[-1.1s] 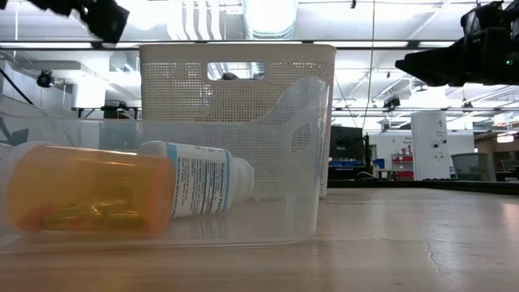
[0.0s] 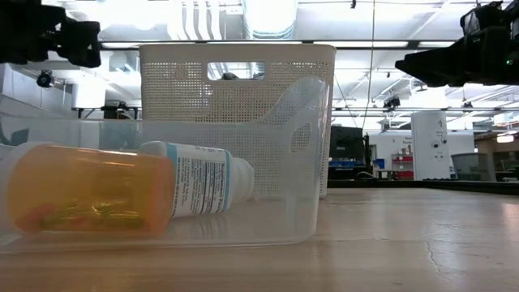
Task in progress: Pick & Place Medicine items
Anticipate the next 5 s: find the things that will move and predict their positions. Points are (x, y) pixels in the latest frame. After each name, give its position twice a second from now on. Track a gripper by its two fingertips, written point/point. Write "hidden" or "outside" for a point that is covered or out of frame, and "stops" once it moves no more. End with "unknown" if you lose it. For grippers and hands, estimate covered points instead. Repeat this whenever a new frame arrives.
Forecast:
robot's left gripper: (98, 26)/(64, 14) (106, 49)/(75, 41) (107, 64)/(76, 56) (108, 74)/(76, 68) stops

